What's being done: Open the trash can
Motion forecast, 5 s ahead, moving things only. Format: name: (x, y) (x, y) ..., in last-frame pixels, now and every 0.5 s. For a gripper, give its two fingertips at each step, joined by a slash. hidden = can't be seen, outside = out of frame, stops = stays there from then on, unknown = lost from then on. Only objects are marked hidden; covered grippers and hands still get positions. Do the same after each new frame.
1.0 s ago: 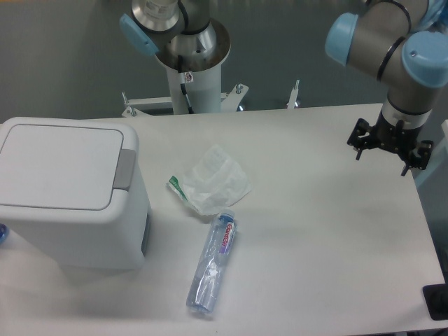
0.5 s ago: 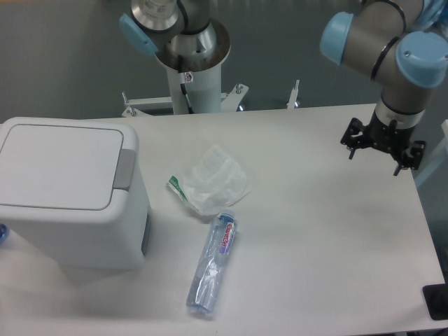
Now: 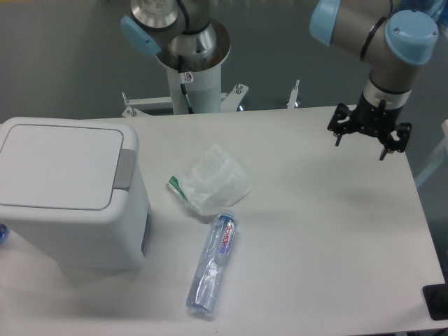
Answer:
white trash can lid: (59, 167) (59, 167) (59, 167) (59, 167) (59, 167) (59, 167) (59, 167) (59, 167) (59, 167) (56, 164) (45, 151)
gripper: (381, 155)/(340, 142) (372, 160)/(329, 150) (317, 167)/(271, 157) (264, 164)/(217, 153) (238, 171)/(189, 163) (204, 181)/(152, 177) (184, 179)/(132, 174) (185, 180)/(134, 175) (185, 179)/(135, 174) (184, 175)/(133, 171) (183, 176)/(133, 171)

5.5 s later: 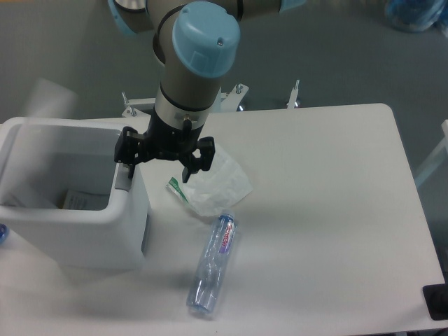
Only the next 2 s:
white trash can lid: (34, 139) (7, 148) stops
gripper: (183, 178)/(134, 173) (184, 177)/(133, 173) (235, 177)/(183, 173) (312, 165)/(263, 156) (374, 170)/(327, 161)

